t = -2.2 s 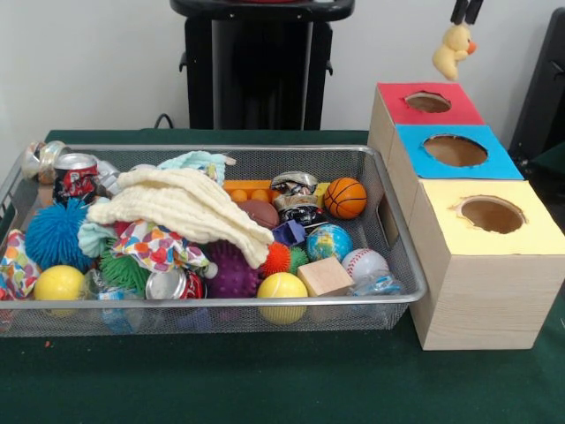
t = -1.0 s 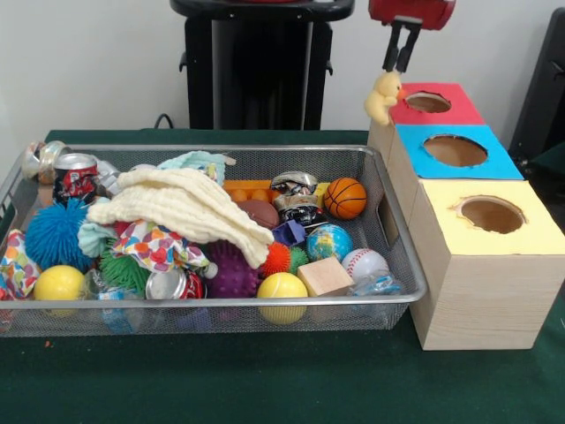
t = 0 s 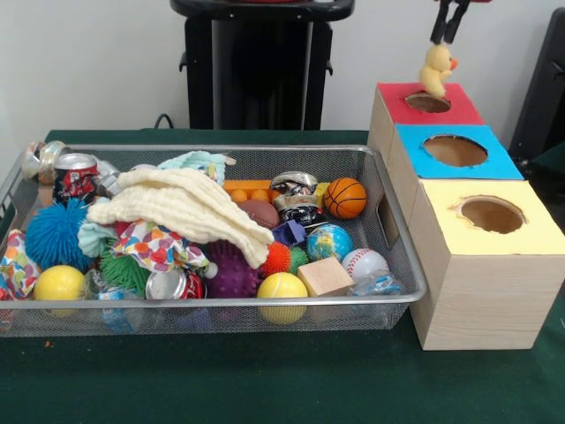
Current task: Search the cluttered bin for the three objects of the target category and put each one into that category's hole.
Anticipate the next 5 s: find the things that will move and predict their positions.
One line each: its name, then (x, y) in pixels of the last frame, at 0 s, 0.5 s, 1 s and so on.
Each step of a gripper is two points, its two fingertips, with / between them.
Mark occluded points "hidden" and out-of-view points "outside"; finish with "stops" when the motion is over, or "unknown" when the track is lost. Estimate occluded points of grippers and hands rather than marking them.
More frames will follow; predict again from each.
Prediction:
yellow plush duck: (437, 70) (434, 63) (423, 93) (428, 96) (431, 93) (428, 94) (427, 93) (430, 98) stops
gripper: (445, 33)/(445, 33) (433, 45)/(433, 45) (420, 94)/(420, 94) (440, 82)/(440, 82) (464, 78)/(438, 76) (455, 81)/(429, 79) (453, 56)/(426, 54) outside (447, 10)/(419, 8) (426, 55)/(398, 52) (401, 67)/(373, 64)

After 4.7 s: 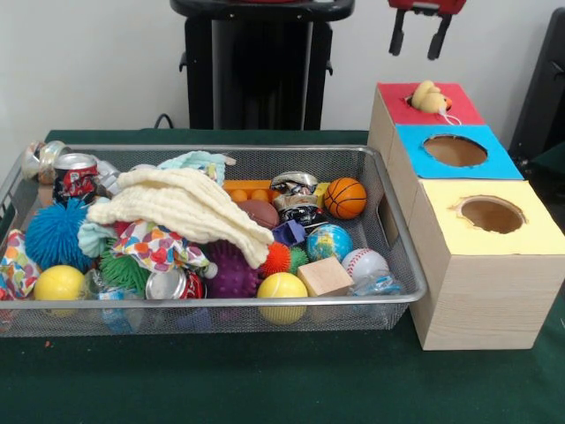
yellow plush duck: (430, 98) (430, 98) (430, 98) (430, 98) (430, 98) (430, 98) (430, 92) (429, 85) (428, 91) (428, 98) (428, 98)
gripper: (422, 61)/(394, 58) (390, 69)/(362, 65) (328, 84)/(300, 79) (405, 63)/(378, 61) (459, 41)/(434, 41) (425, 71)/(425, 71) (417, 83)/(417, 83) (411, 89)/(411, 89) (411, 89)/(411, 89) (413, 81)/(413, 81) (420, 25)/(420, 25)

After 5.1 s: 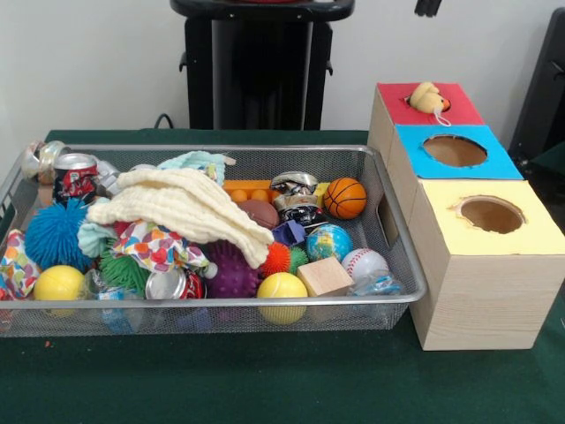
gripper: (423, 11)/(423, 11) (423, 18)/(423, 18) (422, 55)/(422, 55) (418, 96)/(418, 96) (410, 123)/(410, 123) (404, 138)/(404, 138) (415, 100)/(415, 100) (427, 45)/(427, 45) (365, 66)/(365, 66) (289, 100)/(289, 100) (269, 123)/(269, 123)

